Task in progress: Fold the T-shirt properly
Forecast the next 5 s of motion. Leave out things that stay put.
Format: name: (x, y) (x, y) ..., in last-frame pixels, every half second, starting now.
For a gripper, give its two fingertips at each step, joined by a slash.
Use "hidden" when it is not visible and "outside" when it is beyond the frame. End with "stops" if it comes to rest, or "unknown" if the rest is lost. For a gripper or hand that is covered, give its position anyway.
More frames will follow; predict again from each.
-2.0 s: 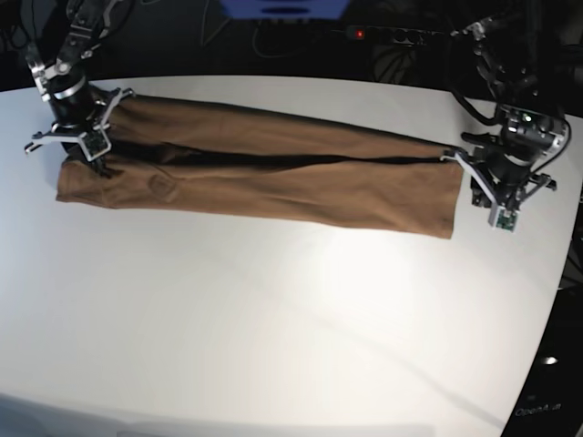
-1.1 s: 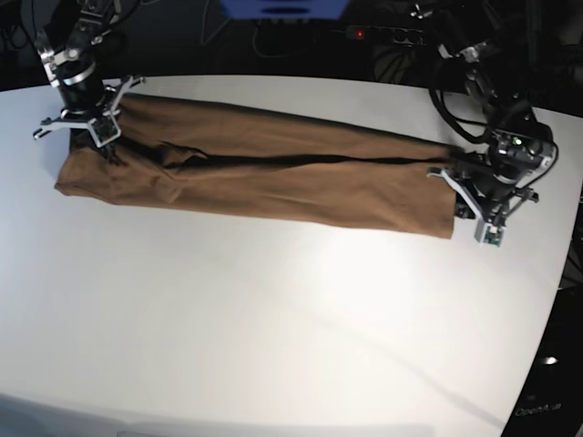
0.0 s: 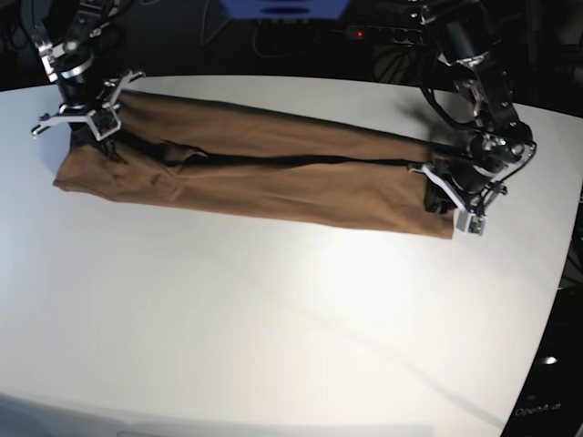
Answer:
brown T-shirt: (258, 167) (257, 159) (259, 158) (261, 157) (262, 156) (262, 156) (262, 157) stops
robot's left gripper: (438, 199)/(432, 197) (440, 190)/(433, 188) (445, 185)/(439, 184) (446, 185)/(440, 184) (446, 185)/(439, 183) (445, 185)/(439, 183) (444, 185)/(437, 183) (444, 184)/(438, 182) (440, 181)/(433, 180) (447, 186)/(440, 184) (514, 172)/(507, 170)
robot's right gripper: (103, 155)/(101, 156) (106, 128)/(104, 129) (106, 125)/(105, 126) (110, 117)/(82, 130) (79, 147)/(40, 160) (55, 165)/(16, 172) (78, 155)/(63, 157) (83, 154)/(82, 154) (81, 175)/(80, 175) stops

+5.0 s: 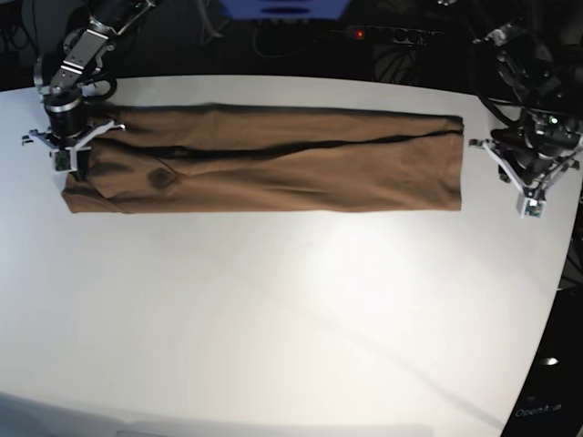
robot's left gripper: (514, 172)/(507, 170) (540, 164)/(501, 158) (532, 171)/(494, 168) (496, 179)/(461, 177) (485, 178)/(453, 177) (468, 182)/(438, 181) (458, 171)/(431, 169) (466, 158)/(440, 155) (445, 180)/(422, 181) (423, 184)/(401, 185) (460, 173)/(438, 174)

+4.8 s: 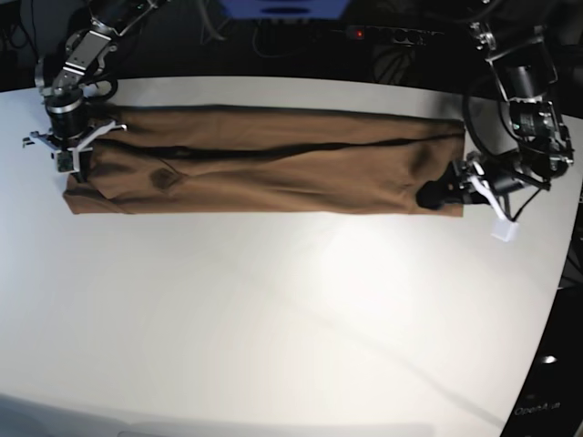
brown T-shirt: (262, 161) (262, 162) (262, 161) (262, 160) (261, 160) (259, 160) (257, 160) (272, 146) (274, 145) (271, 160) (264, 172)
robot's left gripper: (439, 178)/(418, 179) (449, 180)/(425, 178) (417, 180)/(396, 178) (449, 176)/(426, 174) (446, 175)/(432, 173) (422, 172)/(419, 172) (420, 173)/(418, 173) (545, 94)/(542, 92) (532, 132)/(530, 130) (503, 181)/(500, 178) (451, 234)/(450, 231)
robot's right gripper: (84, 174)/(83, 174) (84, 174)/(83, 174) (84, 174)/(83, 174) (86, 174)/(85, 174) (86, 174)/(85, 174) (86, 174)/(85, 174) (86, 174)/(85, 174) (102, 179)/(101, 179) (103, 185)/(102, 185) (99, 188)/(98, 188) (92, 191)/(91, 191)

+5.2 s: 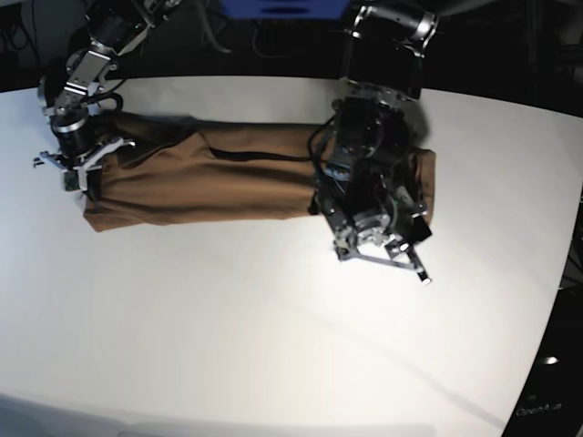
brown T-shirt: (255, 173) (257, 172) (257, 172) (257, 172) (253, 180) (249, 184) (245, 187) (232, 188) (222, 189) (218, 190) (213, 189)
robot's left gripper: (428, 233)/(426, 230) (425, 190)/(423, 187) (453, 214)/(450, 212) (456, 209)/(453, 208) (435, 222)/(432, 221) (438, 245)/(435, 244) (436, 232)/(433, 230) (367, 234)/(364, 232) (328, 229)/(325, 228) (305, 234)/(302, 234) (291, 230)/(288, 231)
robot's right gripper: (92, 191)/(91, 192) (92, 192)/(91, 192) (92, 192)/(91, 192) (92, 191)/(91, 191) (80, 200)/(79, 201) (78, 199)/(77, 199) stops

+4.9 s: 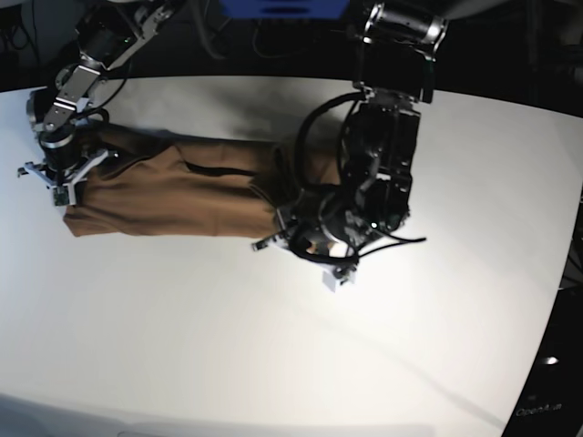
robot's left gripper: (290, 230)/(287, 231) (270, 220)/(267, 221) (282, 214)/(278, 215) (284, 240)/(281, 241) (284, 246)/(281, 247) (282, 244)/(268, 248) (271, 250)/(234, 257) (292, 238)/(291, 238) (316, 247)/(314, 248) (329, 224)/(328, 225) (333, 227)/(331, 227)

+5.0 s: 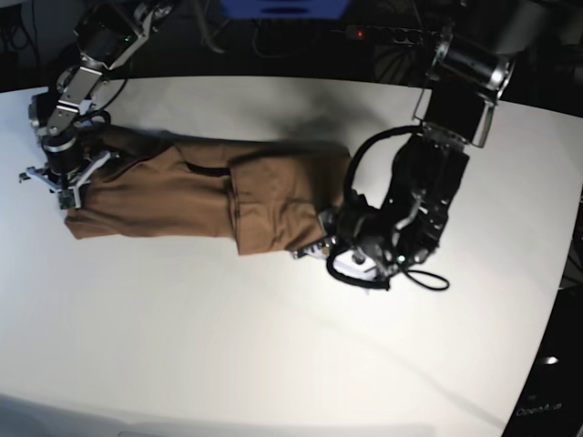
brown T-shirt: (210, 192) (210, 193) (209, 192) (207, 191) (210, 192) (212, 193) (215, 194) (231, 197) (239, 199) (241, 199) (252, 203)
robot's left gripper: (332, 227)/(330, 228) (339, 226)/(337, 227) (329, 226)/(327, 226) (323, 225)/(321, 225) (338, 226)/(336, 227) (342, 228)/(340, 228) (347, 229)/(346, 229) (365, 231)/(364, 231) (378, 231)/(376, 231) (379, 232)/(377, 232) (390, 237)/(389, 237)
robot's right gripper: (84, 199)/(83, 199) (84, 200)/(83, 200) (82, 200)/(81, 200) (81, 207)/(80, 207) (85, 206)/(67, 210) (59, 224)/(35, 228) (27, 226)/(6, 224) (54, 230)/(35, 225) (96, 209)/(79, 201) (115, 218)/(93, 205) (125, 215)/(104, 203)

